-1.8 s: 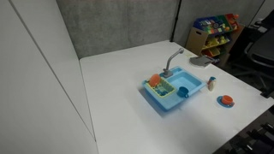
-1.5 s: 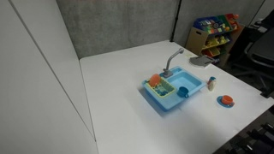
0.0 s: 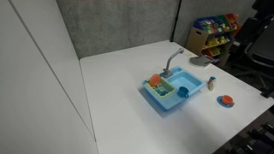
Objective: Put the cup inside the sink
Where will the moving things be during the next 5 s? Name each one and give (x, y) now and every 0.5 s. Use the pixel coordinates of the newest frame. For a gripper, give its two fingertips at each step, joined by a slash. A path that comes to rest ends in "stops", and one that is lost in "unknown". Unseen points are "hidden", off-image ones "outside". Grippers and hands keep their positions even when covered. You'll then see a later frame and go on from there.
gripper: (244, 45)/(233, 52) (237, 55)/(225, 62) (229, 62)/(217, 68) (222, 72)/(209, 77) (216, 79)/(203, 84) (213, 81)/(199, 85) (213, 81)/(200, 86) (207, 82)/(194, 86) (196, 83)/(184, 87) (191, 85)/(179, 88) (187, 87)/(176, 91)

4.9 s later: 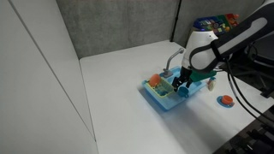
blue cup: (183, 92) (183, 92) (183, 92) (184, 91) (184, 90) (188, 82) (188, 78) (186, 80) (185, 84) (184, 86) (183, 86)
gripper: (187, 87)/(176, 91) (186, 87)/(175, 91) (187, 87)/(176, 90) (188, 90)/(178, 94) (187, 89)/(180, 91) (192, 81)/(185, 83) (192, 78)/(185, 79) (189, 80)/(182, 82) (189, 84)/(182, 85) (188, 86)/(181, 87) (188, 81)/(177, 84)

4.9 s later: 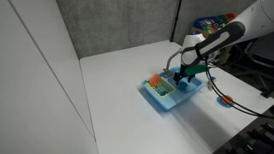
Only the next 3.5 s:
gripper: (189, 82)/(178, 85) (190, 76)/(178, 79) (197, 72)/(185, 75) (209, 63)/(196, 68) (222, 51)/(208, 56) (240, 39)/(227, 44) (256, 29)/(243, 33) (269, 17)/(254, 20)

